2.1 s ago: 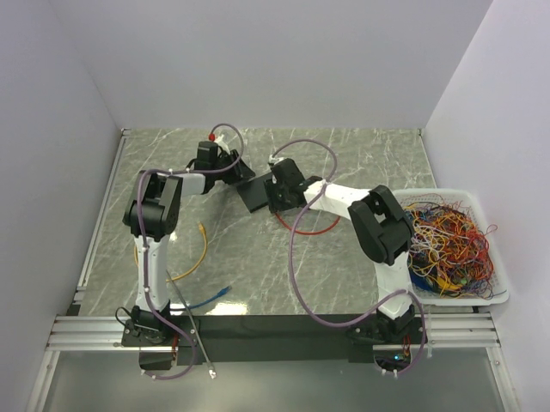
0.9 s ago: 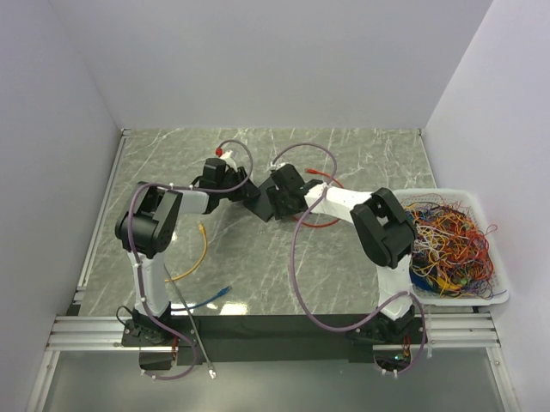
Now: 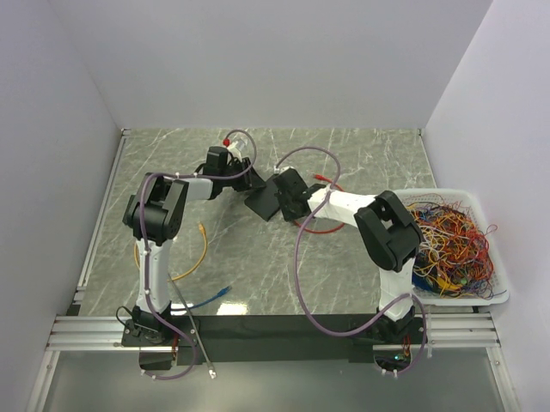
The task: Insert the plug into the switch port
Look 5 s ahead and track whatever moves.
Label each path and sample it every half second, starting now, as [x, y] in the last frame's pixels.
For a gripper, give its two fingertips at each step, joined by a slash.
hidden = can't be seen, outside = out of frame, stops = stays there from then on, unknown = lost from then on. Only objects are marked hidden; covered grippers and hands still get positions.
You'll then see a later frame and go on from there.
robot's left gripper: [260, 186]/[266, 185] [264, 185]/[269, 185] [263, 183]/[269, 183] [259, 183]/[265, 183] [240, 183]/[247, 182] [216, 165]/[224, 163] [166, 215]/[175, 209] [152, 223]/[160, 217] [151, 224]/[158, 218] [141, 231]/[148, 225] [140, 227]/[146, 222]
robot's right gripper: [289, 215]/[291, 215] [289, 213]/[290, 213] [286, 211]/[287, 211] [277, 207]/[283, 204] [269, 211]/[282, 206] [255, 221]/[269, 213] [248, 233]/[260, 224] [239, 244]/[249, 231] [238, 247]/[247, 233] [237, 250]/[245, 236] [237, 251]/[246, 238]

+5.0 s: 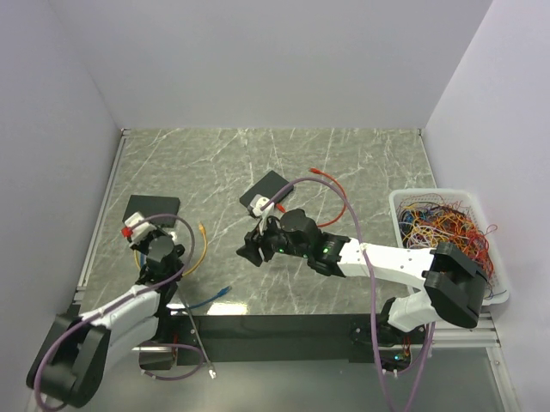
robot's left gripper: [140, 227]/[146, 222] [142, 208]/[148, 204] [147, 203]/[174, 193] stops
robot's right gripper: [237, 251]/[246, 238] [237, 251]/[246, 238] [236, 252]/[245, 238] [238, 248]/[247, 235] [239, 246]/[249, 232] [238, 247]/[248, 234] [235, 250]/[244, 238] [235, 249]/[244, 237] [242, 238]/[253, 227] stops

